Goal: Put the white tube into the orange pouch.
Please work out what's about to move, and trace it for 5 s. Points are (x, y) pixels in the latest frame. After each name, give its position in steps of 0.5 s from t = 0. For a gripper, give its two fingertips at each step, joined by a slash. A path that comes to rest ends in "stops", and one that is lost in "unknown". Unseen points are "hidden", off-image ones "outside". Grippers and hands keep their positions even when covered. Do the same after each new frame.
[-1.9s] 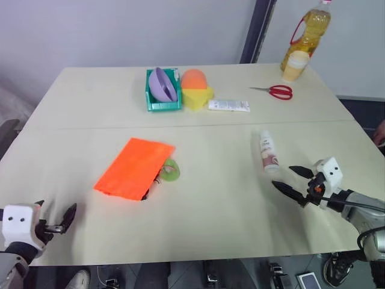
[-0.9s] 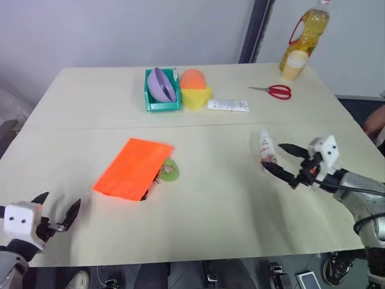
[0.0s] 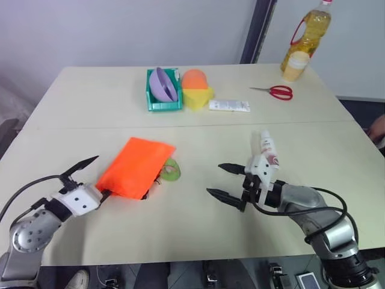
orange drawstring pouch: (136, 168) (140, 162) (159, 140) (165, 135) (162, 142) (163, 146) (163, 147) (164, 147) (165, 145) (167, 146) (169, 147)
white and pink tube bottle: (269, 152) (269, 152) (269, 152) (269, 152) (269, 152) (270, 152) (271, 152) (259, 152) (223, 166) (199, 170) (193, 171)
left gripper: (99, 156)/(118, 185) (124, 156)/(128, 168) (156, 117)/(157, 126) (167, 111)/(168, 118) (161, 129)/(161, 134) (159, 145)/(159, 149) (161, 151)/(160, 154) (164, 151)/(164, 153) (170, 141)/(169, 144) (173, 133)/(172, 136) (176, 135)/(175, 138)
right gripper: (206, 188)/(218, 165) (205, 188)/(217, 165) (204, 185)/(216, 162) (207, 176)/(221, 155) (215, 167)/(232, 148) (234, 159)/(251, 145) (255, 161)/(268, 152) (255, 163)/(267, 155) (225, 180)/(235, 168) (204, 184)/(213, 172) (197, 185)/(206, 172)

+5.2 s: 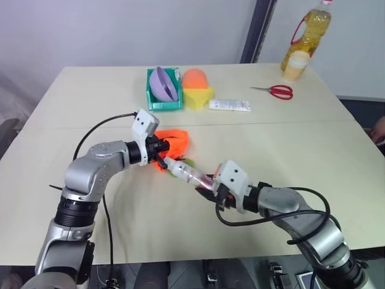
orange drawstring pouch: (169, 148) (169, 147) (169, 147) (168, 147) (169, 144) (168, 141) (166, 140) (166, 140) (170, 140) (173, 139) (174, 139)
white and pink tube bottle: (190, 174) (188, 181) (187, 172) (186, 164) (179, 157) (183, 149) (185, 151) (180, 158) (178, 147) (176, 145) (174, 144)
left gripper: (177, 137)/(177, 140) (175, 136)/(175, 139) (173, 137)/(173, 140) (170, 139)/(170, 142) (174, 142)/(173, 144) (169, 137)/(168, 139) (160, 130)/(160, 131) (162, 133)/(162, 134) (178, 142)/(177, 144) (179, 141)/(179, 143) (171, 132)/(171, 134)
right gripper: (195, 188)/(204, 175) (192, 194)/(202, 181) (190, 186)/(200, 174) (188, 178)/(199, 166) (181, 171)/(192, 158) (185, 163)/(196, 151) (188, 167)/(198, 156) (183, 173)/(194, 162) (177, 158)/(188, 146) (177, 154)/(189, 142) (177, 155)/(192, 143)

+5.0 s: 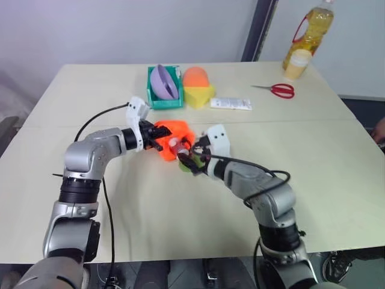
orange drawstring pouch: (174, 139) (173, 139) (169, 133) (170, 137) (169, 140) (169, 140) (169, 140) (172, 142) (176, 145) stops
white and pink tube bottle: (174, 144) (174, 143) (169, 138) (168, 141) (165, 145) (166, 145) (166, 144) hidden hidden hidden hidden
left gripper: (171, 132)/(171, 134) (171, 131)/(171, 133) (176, 129)/(176, 132) (172, 136)/(172, 139) (167, 141)/(167, 144) (167, 141)/(167, 144) (170, 143)/(170, 146) (180, 153)/(179, 155) (185, 145)/(190, 163) (200, 145)/(203, 171) (208, 151)/(208, 173)
right gripper: (177, 155)/(192, 143) (183, 157)/(188, 150) (167, 146)/(171, 140) (175, 160)/(183, 151) (183, 174)/(194, 161) (190, 167)/(195, 161) (220, 164)/(223, 160) (240, 169)/(243, 164) (242, 171)/(246, 165) (249, 167)/(252, 162) (252, 165)/(255, 160)

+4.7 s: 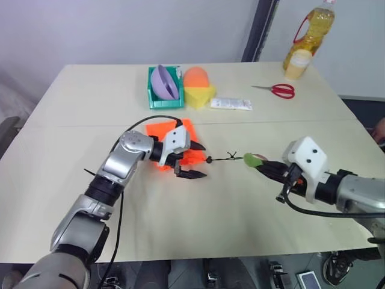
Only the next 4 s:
left gripper: (206, 149)/(208, 175) (210, 152)/(209, 171) (212, 155)/(210, 169) (213, 158)/(212, 169) (205, 159)/(204, 164) (187, 159)/(186, 164) (176, 161)/(175, 166) (162, 153)/(166, 165) (137, 145)/(148, 160)
right gripper: (254, 166)/(257, 161) (251, 165)/(254, 160) (250, 164)/(253, 160) (249, 164)/(252, 160) (256, 164)/(259, 159) (264, 166)/(267, 159) (266, 166)/(268, 159) (251, 176)/(258, 162) (240, 188)/(252, 167)

